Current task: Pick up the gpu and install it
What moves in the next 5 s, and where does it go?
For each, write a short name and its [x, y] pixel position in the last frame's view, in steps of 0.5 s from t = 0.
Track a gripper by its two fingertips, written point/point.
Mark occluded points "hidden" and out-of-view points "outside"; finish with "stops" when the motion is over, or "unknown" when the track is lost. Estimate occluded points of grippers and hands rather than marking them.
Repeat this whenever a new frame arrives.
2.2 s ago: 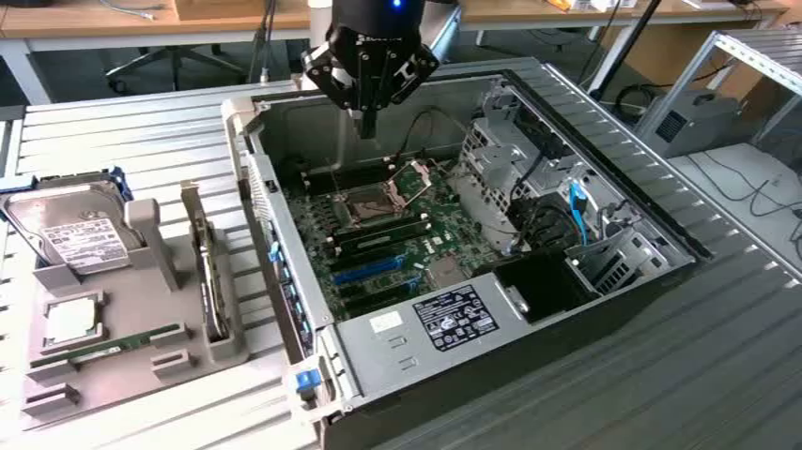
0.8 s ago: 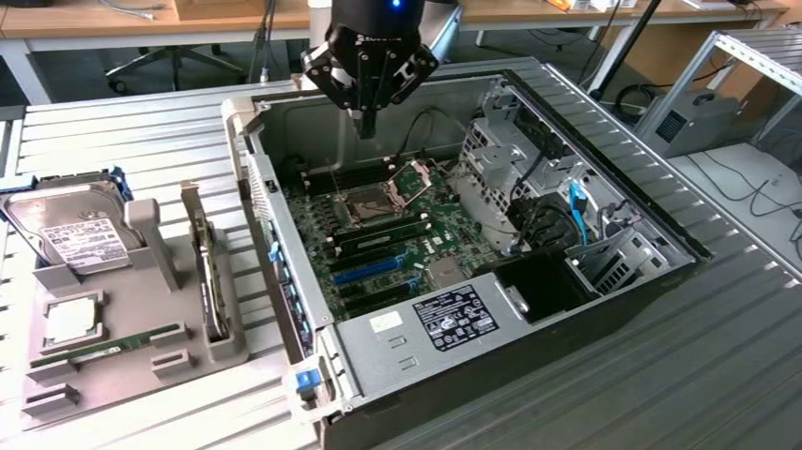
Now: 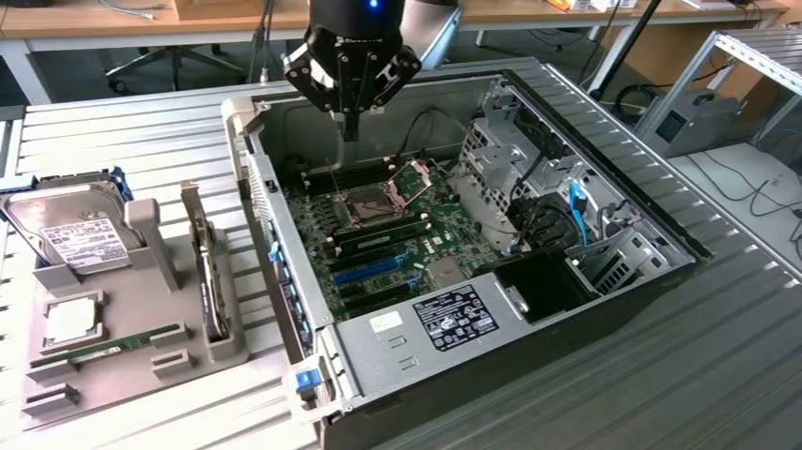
black two-finger gripper: [347, 140]/[355, 140] [337, 142]/[344, 141] [325, 144]/[333, 143] [310, 147]/[318, 146] [294, 149]/[303, 148] [279, 152]/[288, 151] [264, 154]/[272, 153] [250, 157]/[259, 156] [237, 159]/[246, 158] [224, 162]/[233, 161] [212, 164]/[222, 163]

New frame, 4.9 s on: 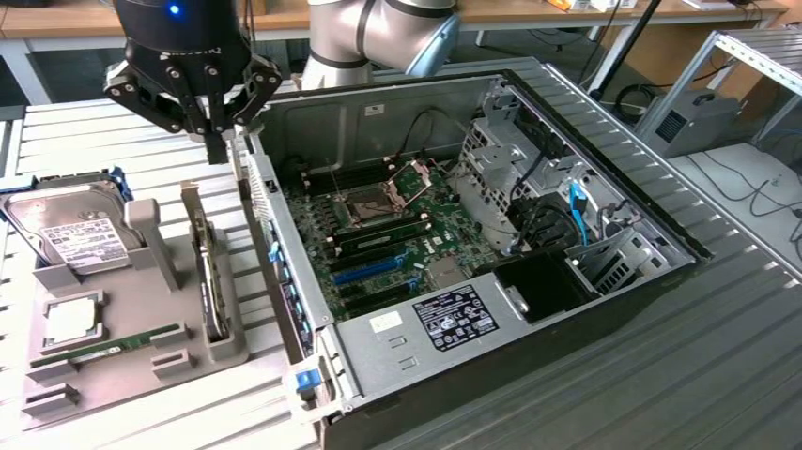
black two-finger gripper: [213, 164]/[223, 162] [210, 164]/[220, 163] [206, 164]/[216, 163] [203, 165]/[213, 163] [198, 165]/[208, 164] [188, 167]/[198, 166] [180, 169]/[190, 168] [171, 171]/[181, 169] [168, 172]/[178, 171] [168, 178]/[178, 176] [167, 185]/[177, 184]

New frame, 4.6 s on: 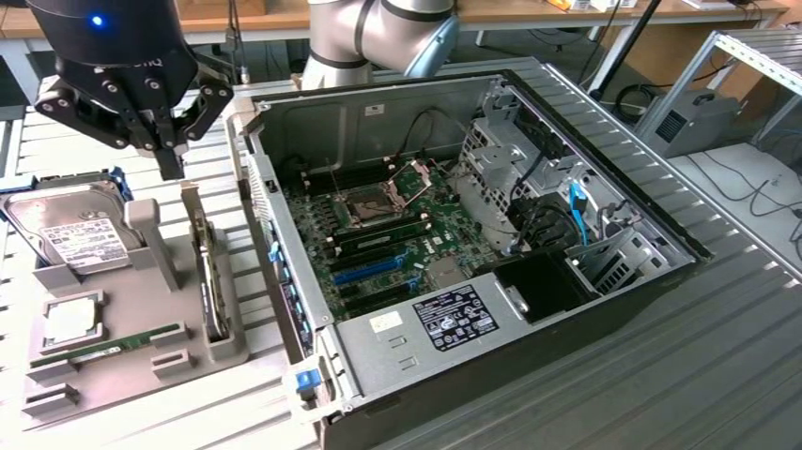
black two-finger gripper: [168, 179]/[178, 177] [166, 187]/[176, 185] [164, 192]/[174, 191] [160, 195]/[171, 194] [159, 198]/[170, 197] [159, 200]/[170, 199] [159, 200]/[170, 199] [159, 200]/[170, 199] [152, 201]/[179, 197] [142, 202]/[190, 195] [142, 202]/[190, 195]

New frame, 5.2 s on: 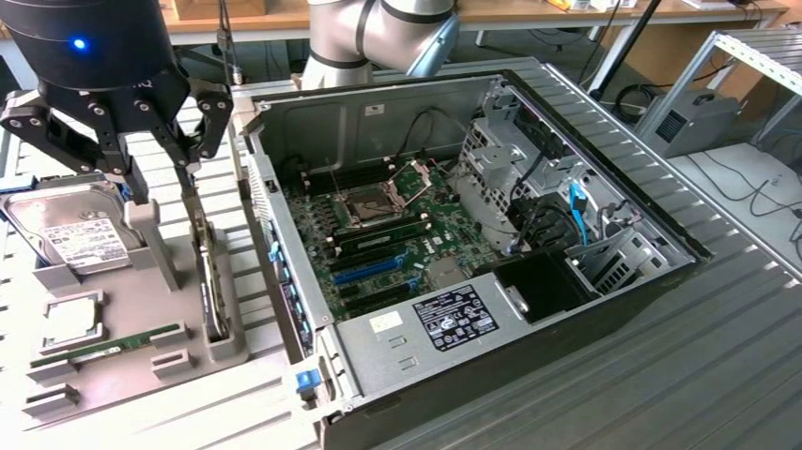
black two-finger gripper: [142, 202]/[190, 195] [143, 205]/[191, 198] [144, 208]/[192, 200] [145, 211]/[192, 203] [146, 213]/[193, 206] [147, 215]/[194, 207] [148, 216]/[195, 209] [149, 217]/[195, 210] [151, 223]/[197, 215] [154, 228]/[198, 221] [156, 234]/[200, 226]

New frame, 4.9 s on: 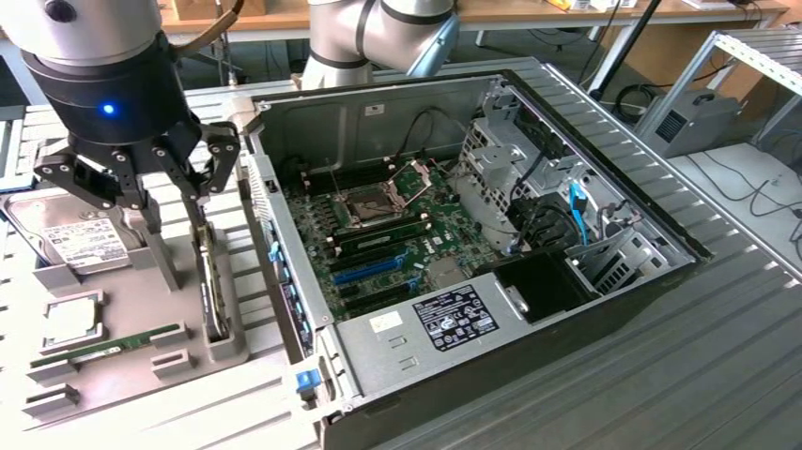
black two-finger gripper: [155, 233]/[199, 225] [158, 240]/[201, 231] [160, 245]/[203, 236] [163, 251]/[205, 243] [166, 256]/[206, 249] [168, 260]/[208, 252] [170, 264]/[209, 256] [172, 267]/[211, 260] [173, 271]/[212, 264] stops

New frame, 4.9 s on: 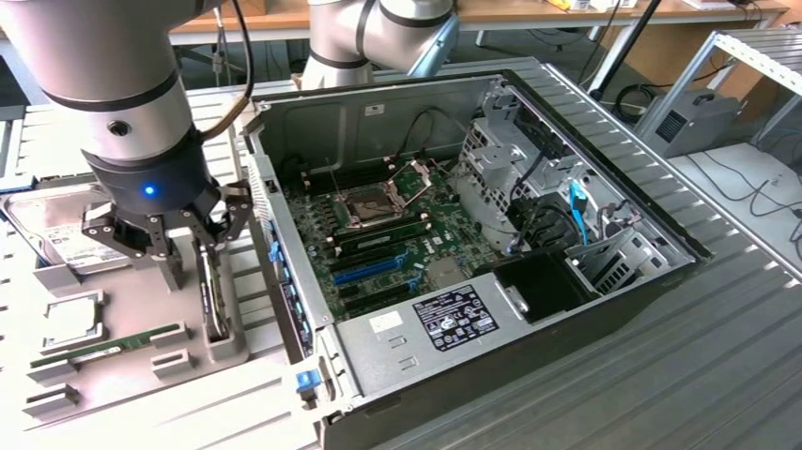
black two-finger gripper: [177, 273]/[215, 265] [177, 273]/[216, 264] [179, 274]/[217, 266] [180, 278]/[218, 270] [182, 282]/[220, 275] [184, 287]/[221, 279] [186, 291]/[223, 284] stops

